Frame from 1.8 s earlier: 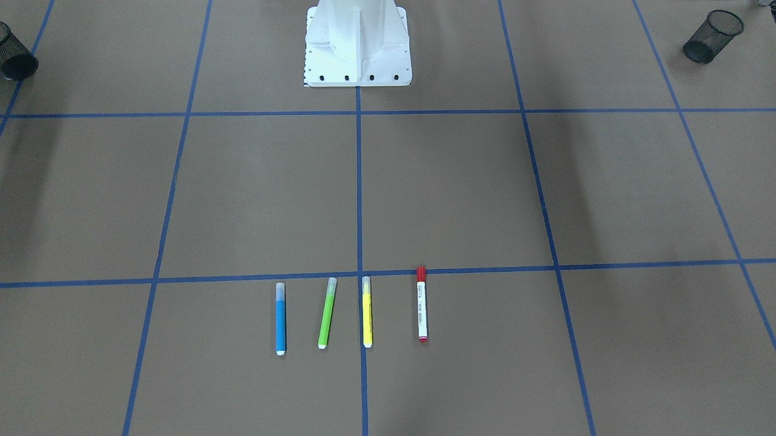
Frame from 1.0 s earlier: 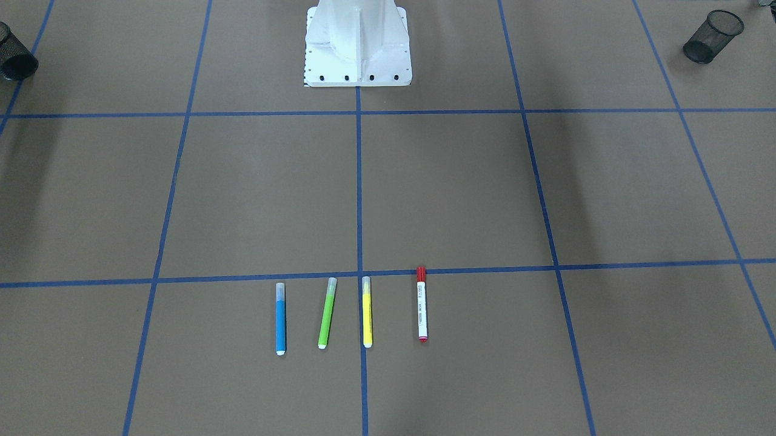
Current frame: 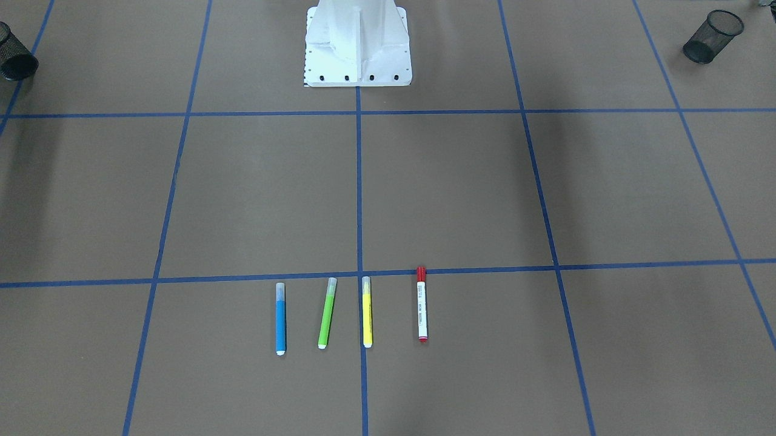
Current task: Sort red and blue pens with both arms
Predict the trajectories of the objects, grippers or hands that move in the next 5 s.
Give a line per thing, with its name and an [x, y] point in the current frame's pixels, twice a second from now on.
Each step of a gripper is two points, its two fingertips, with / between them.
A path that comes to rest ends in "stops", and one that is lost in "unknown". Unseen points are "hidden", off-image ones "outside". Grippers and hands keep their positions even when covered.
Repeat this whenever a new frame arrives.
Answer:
red and white marker: [422, 304] [422, 304] [422, 304] [422, 304] [422, 304] [422, 304] [422, 304] [422, 304] [422, 304] [425, 307] [436, 316]
robot's left gripper: outside outside outside/[746, 217] [722, 292]/[670, 279] [586, 307]/[534, 301] [495, 310]/[446, 306] [455, 299]/[409, 294] [440, 294]/[400, 289] [435, 291]/[404, 288] [430, 290]/[408, 288] [424, 290]/[416, 289]
robot's right gripper: outside outside outside [20, 263]/outside [81, 273]/[25, 277] [117, 272]/[64, 274] [144, 277]/[91, 281] [152, 278]/[99, 281] stops

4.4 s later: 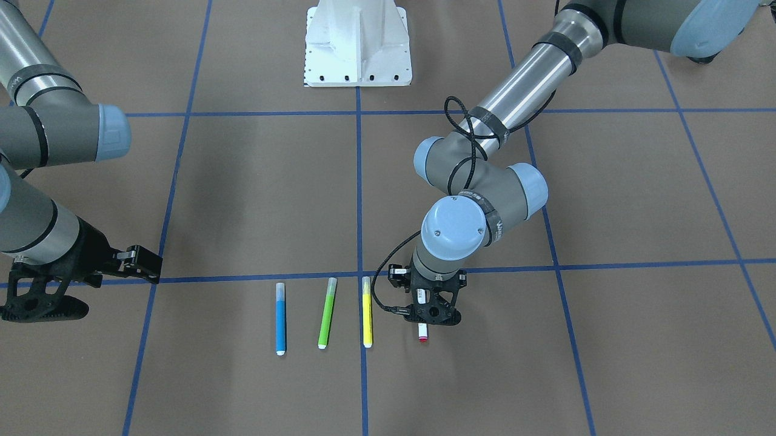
red and white marker: [422, 304] [433, 313] [443, 323] [459, 332] [487, 341] [507, 346] [510, 345] stops
robot's left gripper: [432, 290]/[406, 287] [427, 290]/[413, 289] [425, 294]/[417, 294] [461, 314]/[453, 314] [493, 325]/[484, 326] [505, 326]/[496, 327] stops
robot's right gripper: [157, 279]/[104, 283] [157, 279]/[104, 283] [158, 279]/[105, 284] [182, 277]/[129, 282] [258, 287]/[207, 290] [287, 299]/[240, 303] [303, 302]/[259, 306] stops

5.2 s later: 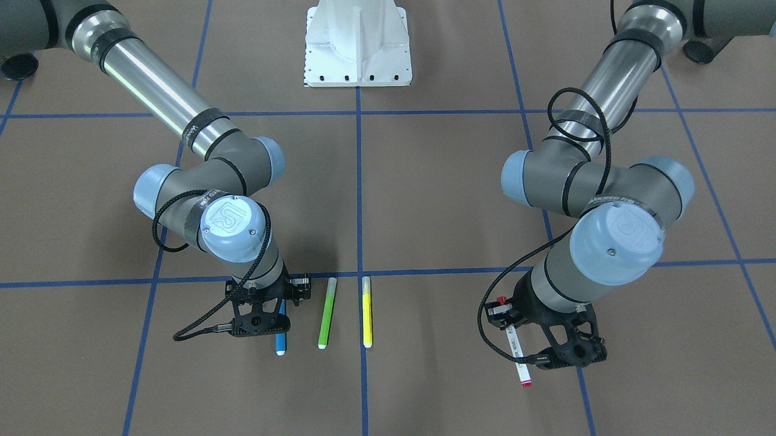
red and white marker: [514, 342] [516, 342] [517, 342] [519, 342] [521, 342] [541, 342] [572, 340] [598, 339] hidden hidden hidden
blue pen: [280, 319] [280, 319] [280, 319] [280, 319] [280, 319] [251, 321] [206, 324] [169, 327] hidden hidden hidden
robot's left gripper: [509, 323]/[501, 324] [510, 322]/[502, 323] [512, 323]/[504, 324] [513, 323]/[504, 324] [514, 324]/[505, 325] [518, 326]/[509, 327] [534, 325]/[526, 326] [613, 318]/[604, 318] [745, 298]/[734, 297] outside outside
robot's right gripper: [298, 303]/[262, 307] [293, 304]/[268, 307] [291, 305]/[268, 307] [291, 304]/[269, 306] [289, 304]/[273, 305] [287, 304]/[278, 305] [265, 308]/[255, 309] [152, 306]/[141, 308] [17, 271]/[3, 274] outside outside

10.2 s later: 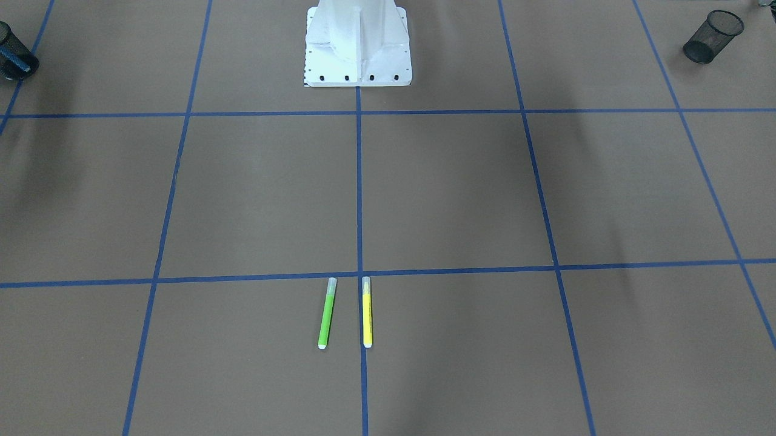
red and white marker: hidden hidden hidden [774, 8] [753, 4] [735, 7] [725, 15] [714, 23] [712, 29] stops
robot's left gripper: outside outside outside outside outside outside outside outside outside/[737, 10] outside outside

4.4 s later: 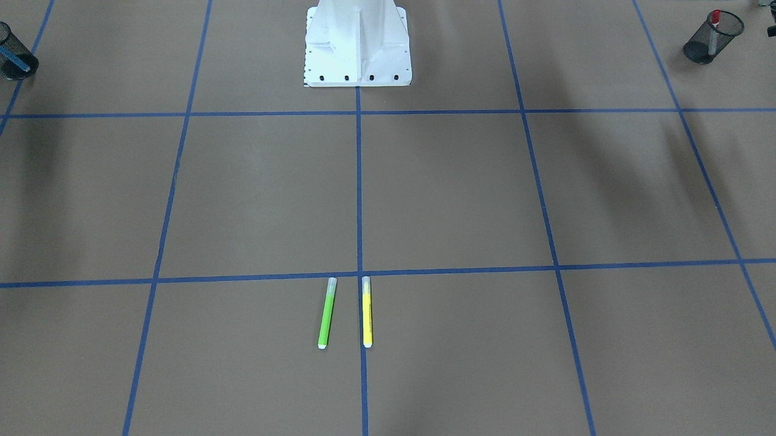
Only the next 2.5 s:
robot's left gripper: outside/[769, 33] outside outside outside outside outside

